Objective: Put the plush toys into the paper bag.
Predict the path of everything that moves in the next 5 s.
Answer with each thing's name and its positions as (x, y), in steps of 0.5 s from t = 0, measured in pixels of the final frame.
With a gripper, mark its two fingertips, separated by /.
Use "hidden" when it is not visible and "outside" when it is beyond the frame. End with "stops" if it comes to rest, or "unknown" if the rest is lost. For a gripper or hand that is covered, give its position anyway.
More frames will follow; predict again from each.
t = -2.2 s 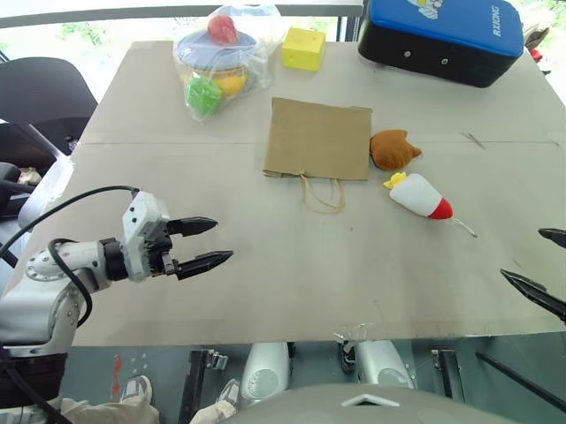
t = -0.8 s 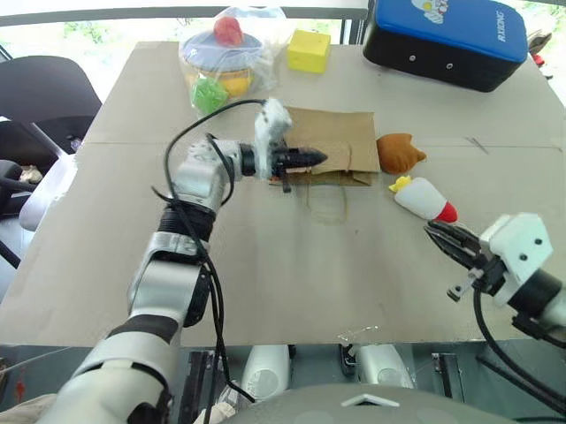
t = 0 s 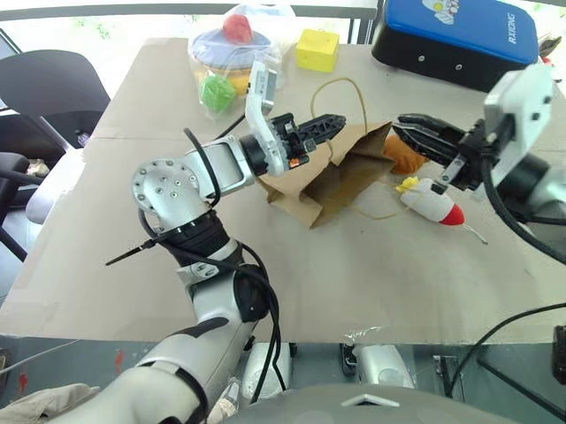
brown paper bag: (324, 173) (319, 179) (311, 179) (309, 177) (310, 179) (308, 179) (298, 181) (293, 184) (288, 187) (283, 185) (277, 186)
white, red and yellow plush toy: (431, 201) (428, 200) (431, 200) (433, 201) (434, 202) (417, 194) (368, 184) (338, 184) hidden (325, 186) (304, 196)
left gripper: (345, 117)/(345, 122) (339, 110)/(340, 115) (319, 113)/(320, 117) (317, 120)/(318, 124) (325, 124)/(326, 128) (331, 128)/(332, 131) (335, 127)/(336, 130) (337, 129)/(338, 133) (326, 134)/(327, 137) (311, 128)/(312, 131) (313, 127)/(314, 131)
right gripper: (398, 117)/(393, 125) (329, 189)/(326, 195) (326, 200)/(323, 205) (363, 193)/(357, 204) (411, 189)/(401, 207) (415, 182)/(406, 201) (362, 172)/(357, 192) (314, 176)/(311, 195) (303, 173)/(300, 199) (320, 172)/(317, 202) (301, 190)/(298, 213)

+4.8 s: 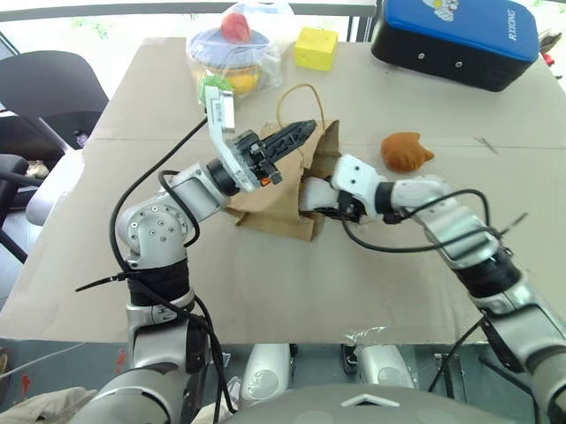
brown paper bag: (281, 184) (272, 190) (272, 190) (275, 188) (269, 193) (262, 198) (257, 202) (258, 202) (259, 202) (258, 201) (323, 155)
white, red and yellow plush toy: (317, 194) (286, 199) (285, 198) (285, 193) (280, 200) (276, 207) (272, 212) (272, 212) (272, 212) (272, 210) (332, 188)
brown plush toy: (408, 153) (408, 153) (406, 154) (406, 152) (371, 166) (336, 180) (310, 193) (312, 196) (314, 200) (312, 196) (324, 138)
left gripper: (315, 121)/(316, 125) (310, 137)/(311, 140) (306, 131)/(307, 135) (302, 125)/(302, 129) (301, 131)/(302, 135) (301, 137)/(302, 141) (302, 144)/(302, 148) (301, 145)/(302, 149) (300, 147)/(301, 150) (298, 144)/(299, 148) (270, 88)/(273, 92)
right gripper: (313, 187)/(310, 209) (283, 193)/(280, 217) (345, 164)/(341, 186) (396, 137)/(393, 158) (364, 152)/(359, 177) (332, 167)/(326, 195) (311, 174)/(303, 211) (325, 187)/(319, 211) (339, 201)/(335, 212) (341, 188)/(340, 192) (376, 82)/(373, 90)

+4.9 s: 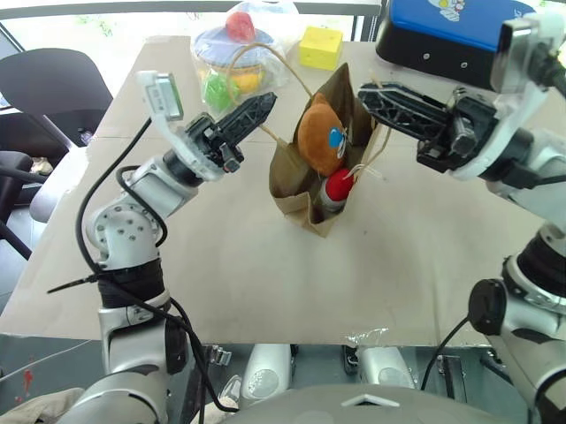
brown paper bag: (324, 157) (320, 146) (332, 156) (345, 166) (352, 172) (345, 163) (353, 159) (361, 170) (375, 182) (379, 185) (381, 186)
white, red and yellow plush toy: (334, 192) (325, 175) (327, 185) (330, 195) (332, 201) hidden hidden hidden hidden hidden hidden
brown plush toy: (321, 137) (333, 144) (342, 155) (350, 165) (356, 171) hidden (361, 155) hidden hidden (390, 185) (390, 185)
left gripper: (272, 93)/(276, 97) (260, 67)/(263, 72) (262, 97)/(265, 110) (264, 128)/(267, 148) (277, 167)/(284, 196) (294, 180)/(312, 212) (310, 168)/(331, 187) (313, 160)/(323, 167) (310, 165)/(319, 176) (290, 168)/(304, 192) (268, 193)/(284, 220)
right gripper: (362, 86)/(358, 94) (435, 69)/(432, 76) (448, 101)/(440, 114) (460, 133)/(449, 151) (421, 207)/(416, 219) (343, 207)/(341, 212) (326, 200)/(324, 205) (375, 212)/(364, 226) (449, 217)/(427, 249) (507, 215)/(476, 259) (546, 224)/(509, 270)

